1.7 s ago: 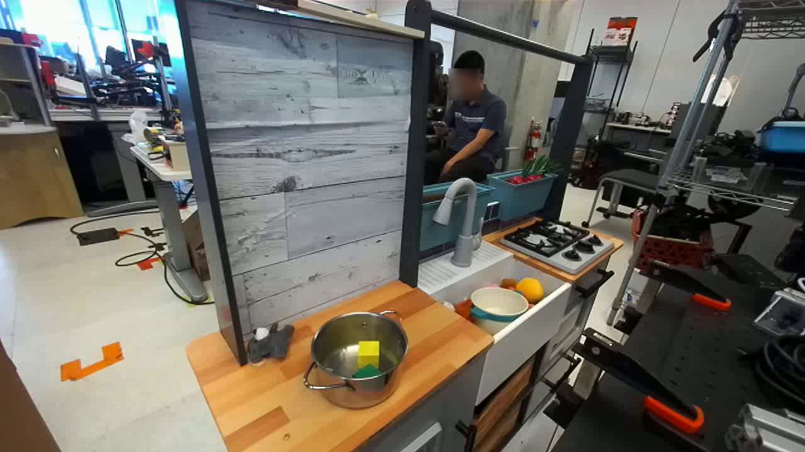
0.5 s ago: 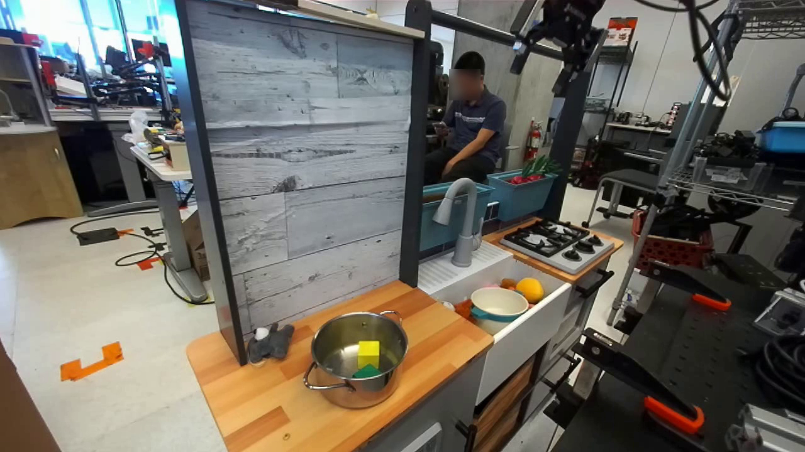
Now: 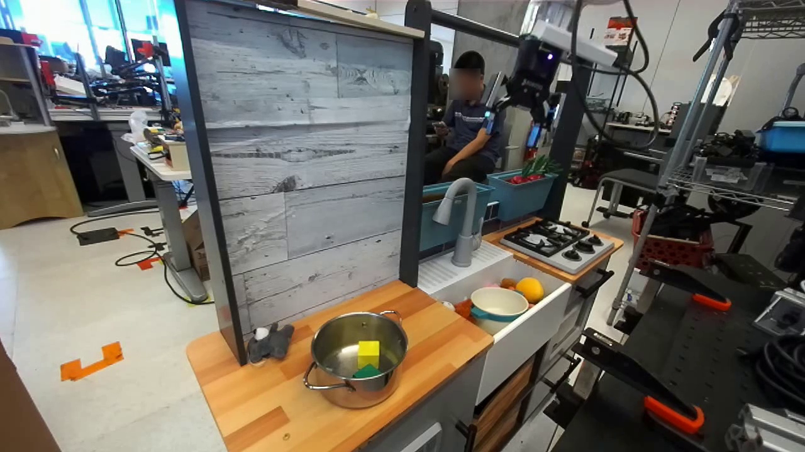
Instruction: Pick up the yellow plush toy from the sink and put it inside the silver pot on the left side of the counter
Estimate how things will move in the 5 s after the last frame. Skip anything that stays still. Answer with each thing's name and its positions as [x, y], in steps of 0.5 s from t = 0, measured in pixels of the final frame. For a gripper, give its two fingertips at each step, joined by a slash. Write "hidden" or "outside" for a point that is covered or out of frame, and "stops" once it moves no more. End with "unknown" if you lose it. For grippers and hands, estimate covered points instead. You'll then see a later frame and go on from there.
gripper: [531, 146]/[493, 136] [523, 226]/[484, 221] [535, 266]/[501, 261] [541, 273]/[508, 266] [552, 294]/[516, 290] [540, 299]/[505, 294] [535, 305]/[507, 301] [522, 305]/[515, 304] [515, 305]/[515, 305] [520, 308]/[520, 308] [517, 296]/[517, 296]

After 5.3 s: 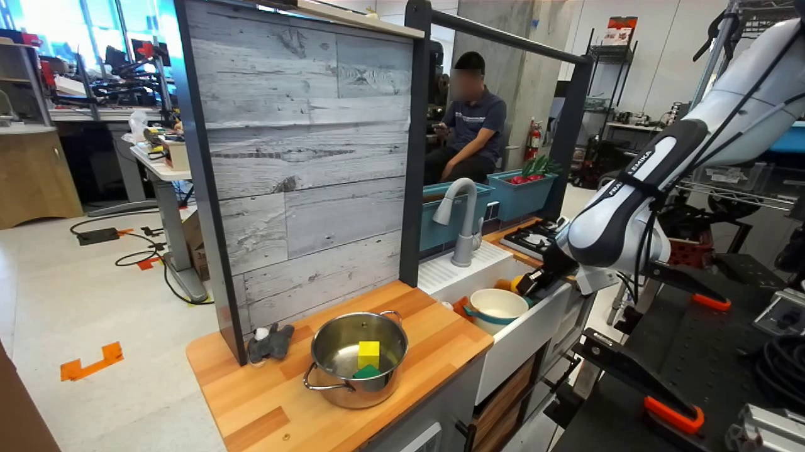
yellow plush toy: [523, 285] [522, 286] [521, 287] [524, 289] [527, 291] [525, 289] [524, 288] [523, 288] [528, 293] [523, 300] [519, 301]
gripper: [522, 297]/[522, 298] [516, 282]/[503, 284] [518, 275]/[492, 276] [521, 281]/[494, 285] [531, 281]/[504, 284] [525, 277]/[496, 277] [526, 277]/[501, 276] [519, 273]/[513, 273] [524, 280]/[523, 280] [547, 294]/[529, 299] [533, 292]/[507, 299]

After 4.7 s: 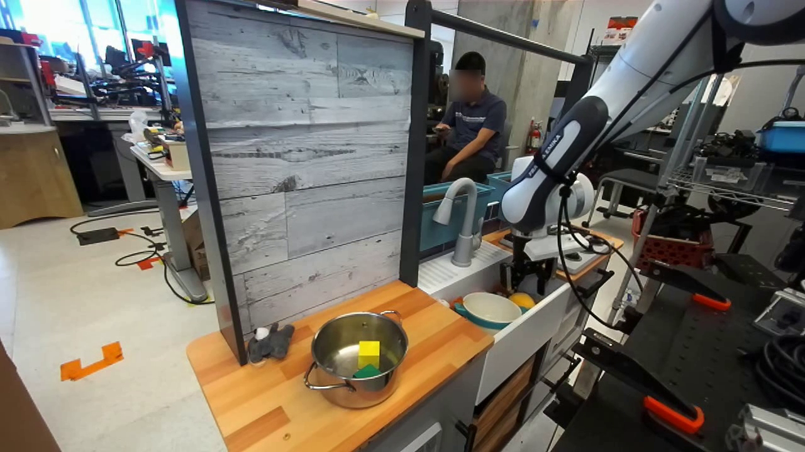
yellow plush toy: [521, 304] [518, 299] [517, 294] [515, 294] [517, 295] [515, 295] [525, 293] [538, 291] [556, 272] [557, 267] [544, 257]
gripper: [540, 293]/[516, 300] [534, 293]/[512, 300] [552, 297]/[536, 302] [536, 291]/[516, 293] [528, 291]/[507, 293] [516, 291]/[502, 292] [511, 291]/[507, 291] [528, 294]/[526, 295] [550, 271]/[549, 272] [552, 266]/[552, 266] [537, 257]/[538, 257]

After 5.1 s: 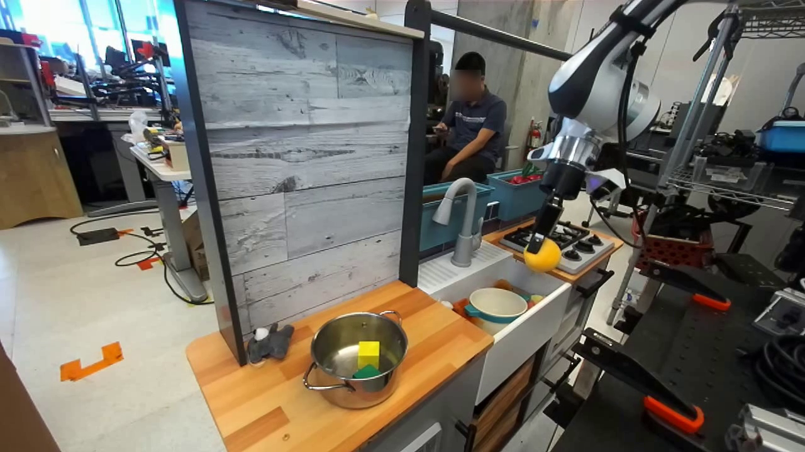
yellow plush toy: [542, 255] [487, 234] [505, 253] [487, 262] [440, 262] [412, 256] [386, 256] [379, 286] [372, 321] [356, 352] [341, 357]
gripper: [533, 254]/[533, 254] [476, 232]/[476, 232] [485, 245]/[485, 245] [477, 267]/[477, 268] [424, 254]/[423, 256] [382, 221]/[379, 222] [376, 249]/[373, 250] [366, 280]/[363, 282] [375, 292]/[369, 298] [385, 291]/[367, 308] [386, 289]/[367, 308]

